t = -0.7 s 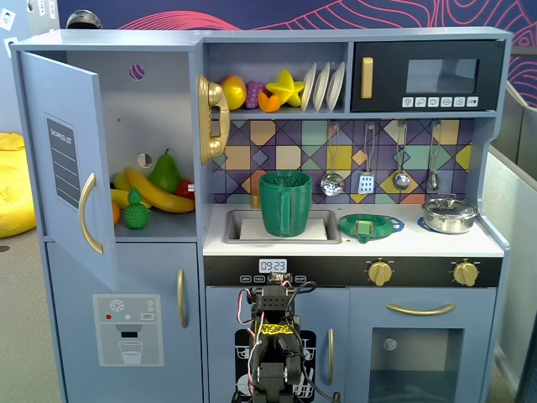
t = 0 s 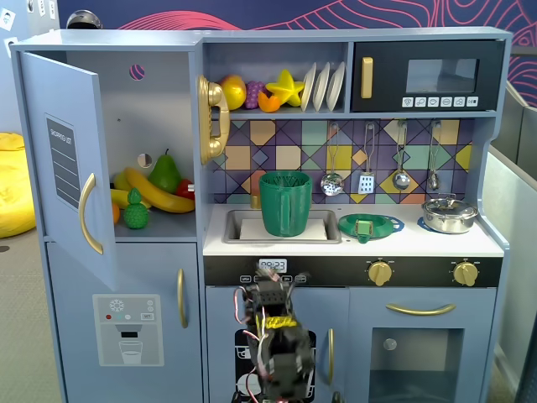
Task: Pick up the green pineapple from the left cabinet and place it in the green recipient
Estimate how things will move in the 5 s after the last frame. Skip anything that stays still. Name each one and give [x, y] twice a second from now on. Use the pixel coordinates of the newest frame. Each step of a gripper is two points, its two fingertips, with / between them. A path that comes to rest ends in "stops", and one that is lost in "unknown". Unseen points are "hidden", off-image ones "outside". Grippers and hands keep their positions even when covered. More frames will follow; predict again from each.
green toy pineapple: [135, 211] [135, 211] [135, 211] [135, 211] [135, 211] [137, 209] [138, 206] [171, 191] [237, 170] hidden hidden
gripper: [267, 343]/[267, 343] [166, 226]/[180, 220] [152, 210]/[176, 204] [155, 204]/[179, 199] [145, 203]/[168, 198] [146, 198]/[168, 193] [137, 201]/[144, 199] [151, 186]/[158, 183] [243, 151]/[252, 150] [283, 149]/[291, 149] [287, 153]/[295, 153]

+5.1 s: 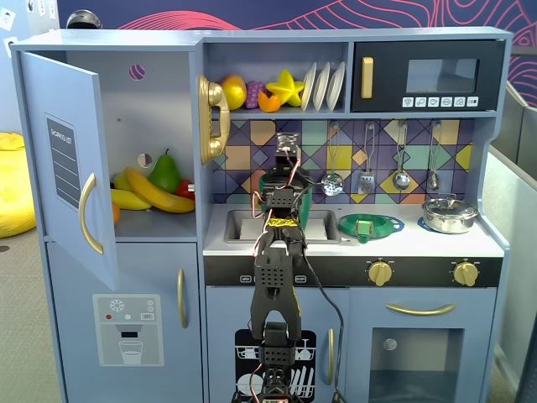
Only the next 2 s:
gripper: [290, 152]/[302, 152] [285, 155]/[311, 156] [283, 273]/[301, 272] [283, 348]/[284, 348] [278, 352]/[281, 353]

